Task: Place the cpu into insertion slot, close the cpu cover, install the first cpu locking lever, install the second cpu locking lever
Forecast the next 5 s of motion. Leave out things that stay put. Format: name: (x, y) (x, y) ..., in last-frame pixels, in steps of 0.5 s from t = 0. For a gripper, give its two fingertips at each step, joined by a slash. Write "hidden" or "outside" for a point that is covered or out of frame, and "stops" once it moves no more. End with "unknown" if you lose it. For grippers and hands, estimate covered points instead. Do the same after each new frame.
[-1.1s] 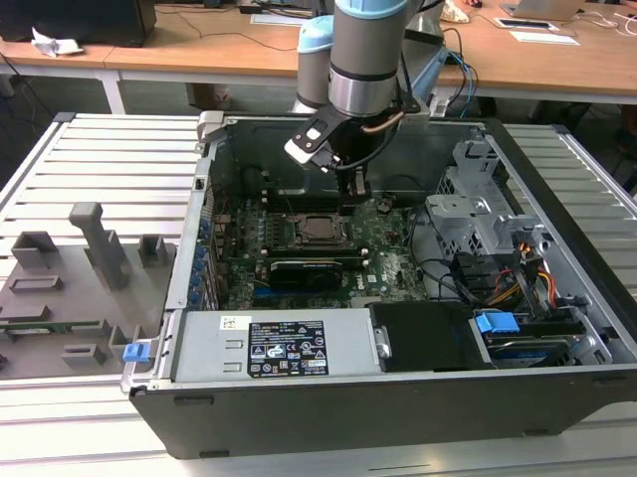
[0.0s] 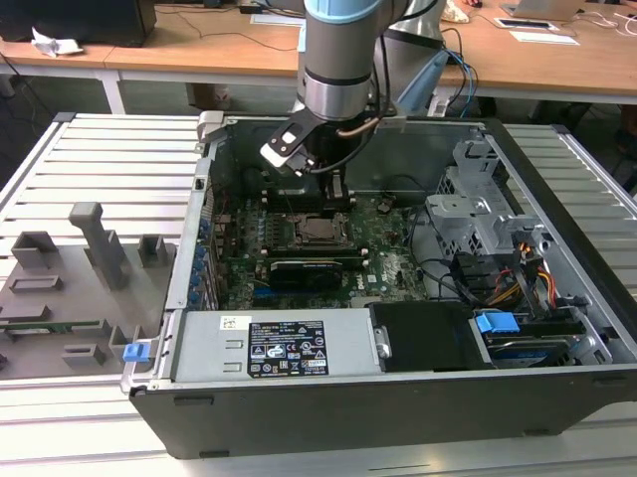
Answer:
gripper: (327, 219)/(327, 219) (325, 219)/(325, 219) (324, 219)/(324, 219) (324, 218)/(324, 217) (324, 217)/(324, 216) (324, 216)/(324, 216) (324, 215)/(324, 215) (325, 213)/(325, 212) (326, 207)/(325, 207) (326, 199)/(326, 198) (327, 199)/(326, 199)

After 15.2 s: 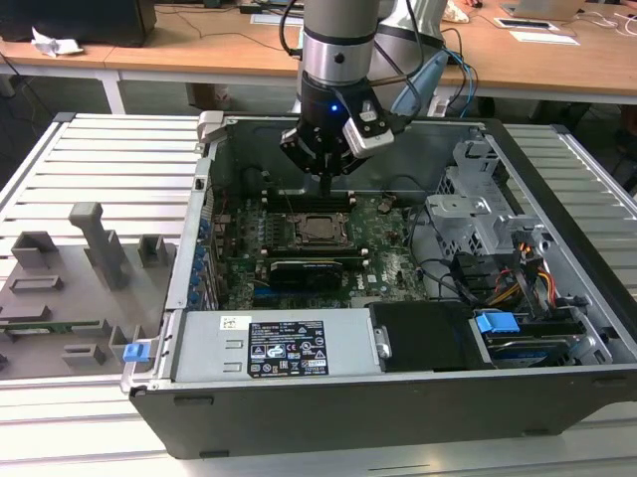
gripper: (324, 196)/(324, 196) (319, 195)/(319, 195) (313, 195)/(312, 195) (309, 195)/(309, 195) (304, 195)/(304, 195) (289, 195)/(288, 195) (284, 194)/(284, 194) (279, 194)/(279, 194) (273, 193)/(272, 193) stops

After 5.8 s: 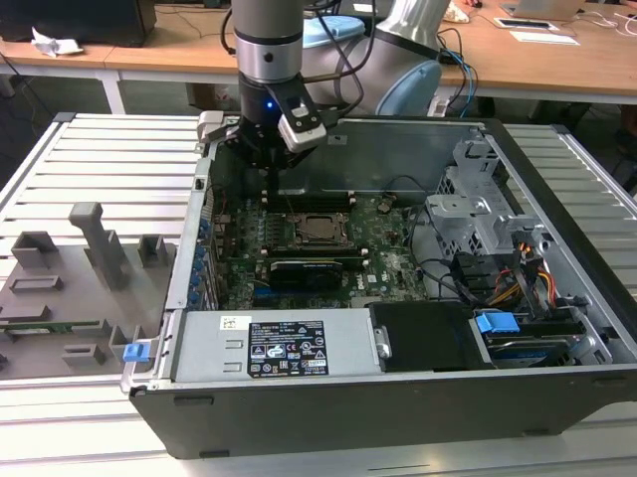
metal cpu locking lever: (289, 202) (289, 201) (290, 200) (292, 200) (292, 199) (293, 199) (294, 199) (299, 199) (308, 201) (316, 205) (316, 205)
gripper: (274, 189)/(274, 189) (277, 189)/(276, 189) (280, 189)/(279, 189) (283, 189)/(283, 189) (284, 190)/(284, 190) (286, 190)/(286, 190) (288, 190)/(288, 190) (292, 190)/(291, 190) (295, 190)/(295, 190) stops

